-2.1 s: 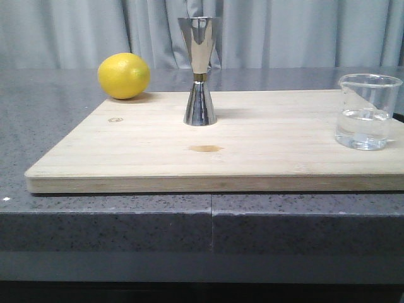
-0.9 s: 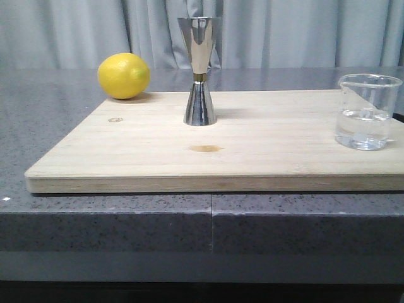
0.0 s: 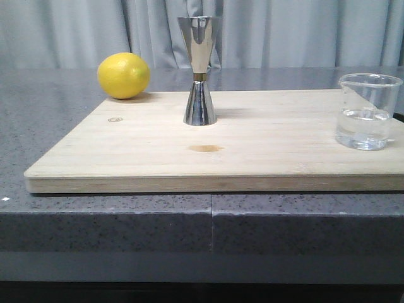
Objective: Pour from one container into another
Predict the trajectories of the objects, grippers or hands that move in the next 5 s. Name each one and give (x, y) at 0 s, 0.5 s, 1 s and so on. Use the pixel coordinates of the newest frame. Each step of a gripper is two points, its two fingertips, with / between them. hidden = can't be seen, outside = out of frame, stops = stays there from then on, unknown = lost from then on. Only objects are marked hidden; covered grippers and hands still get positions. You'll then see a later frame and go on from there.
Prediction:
robot's left gripper: outside outside outside outside outside (159, 25)/(200, 24) (190, 64)/(226, 63) (203, 88)/(236, 87) (206, 76)/(235, 75) (206, 77)/(229, 77) (210, 77)/(224, 77)

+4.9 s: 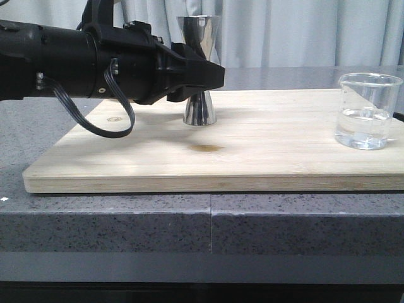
steel double-cone jigger: (199, 71) (202, 69) (208, 64) (217, 44) (222, 45) (223, 46) (224, 47) (225, 47) (226, 47) (227, 49) (229, 51)
small clear glass beaker: (366, 112) (366, 112) (366, 112) (366, 112) (366, 112) (366, 112) (366, 112) (366, 112) (363, 111) (358, 100) (353, 87)
robot's left gripper: (210, 77)/(225, 77) (213, 77)/(222, 77) (222, 71)/(230, 72) (230, 42)/(238, 41) (236, 48)/(244, 47) (237, 49)/(245, 48) (239, 51)/(246, 50) (239, 50)/(246, 49) (239, 50)/(247, 49) (241, 51)/(248, 50) (245, 59)/(252, 59)
robot's right gripper: outside outside outside outside (364, 121)/outside (336, 118)/(379, 111) (330, 109)/(373, 101) (330, 109)/(373, 101) (337, 109)/(368, 103) (337, 108)/(367, 103) (322, 61)/(352, 57)

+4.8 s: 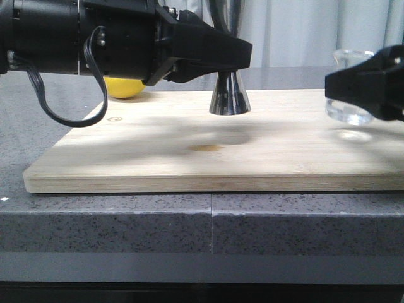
steel double-cone jigger: (228, 51) (230, 53) (232, 56) (236, 59) (240, 62) stops
robot's left gripper: (243, 56)/(251, 55) (246, 60)/(253, 60) (246, 62)/(253, 62) (248, 68)/(255, 68) (254, 70)/(261, 70) stops
robot's right gripper: (331, 83)/(361, 79) (309, 15)/(338, 7) outside outside outside outside outside outside outside outside outside

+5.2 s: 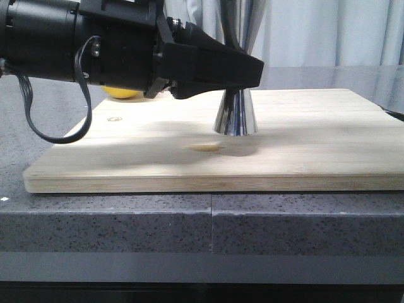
steel double-cone jigger: (239, 64) (242, 53) (242, 54) (242, 54) (242, 54) (242, 55) (242, 55) (242, 56) (242, 56) (239, 55) (237, 55)
robot's left gripper: (253, 73)/(260, 74) (256, 59)/(263, 59) (256, 59)/(263, 60) (256, 59)/(263, 60) (257, 60)/(263, 60) (257, 60)/(264, 61) (257, 60)/(264, 61) (257, 60)/(263, 61) (256, 61)/(263, 62) (253, 61)/(259, 62) (251, 62)/(258, 63)

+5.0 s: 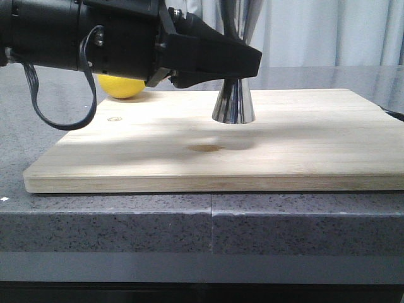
small clear glass beaker: hidden hidden hidden hidden hidden hidden hidden hidden (332, 1) (319, 37) (313, 81)
robot's right gripper: outside outside outside outside outside outside outside outside outside (305, 41)/(325, 35) (294, 83)/(311, 78)

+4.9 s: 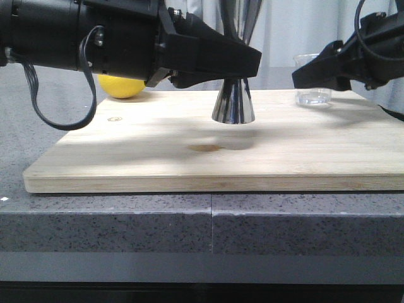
steel double-cone jigger: (237, 56) (237, 56) (237, 55) (225, 52) (177, 41) (186, 61) (184, 59) (186, 69) (187, 71) stops
robot's left gripper: (251, 62)/(258, 63) (251, 62)/(258, 63) (251, 62)/(258, 63) (235, 57)/(241, 58) (193, 48)/(198, 48) (198, 68)/(204, 69) (197, 65)/(202, 66) (197, 74)/(202, 75) (199, 77)/(204, 78) (197, 77)/(209, 81) (194, 64)/(211, 71)
robot's right gripper: (297, 81)/(314, 75) (293, 83)/(310, 79) (288, 84)/(315, 78) outside outside stops

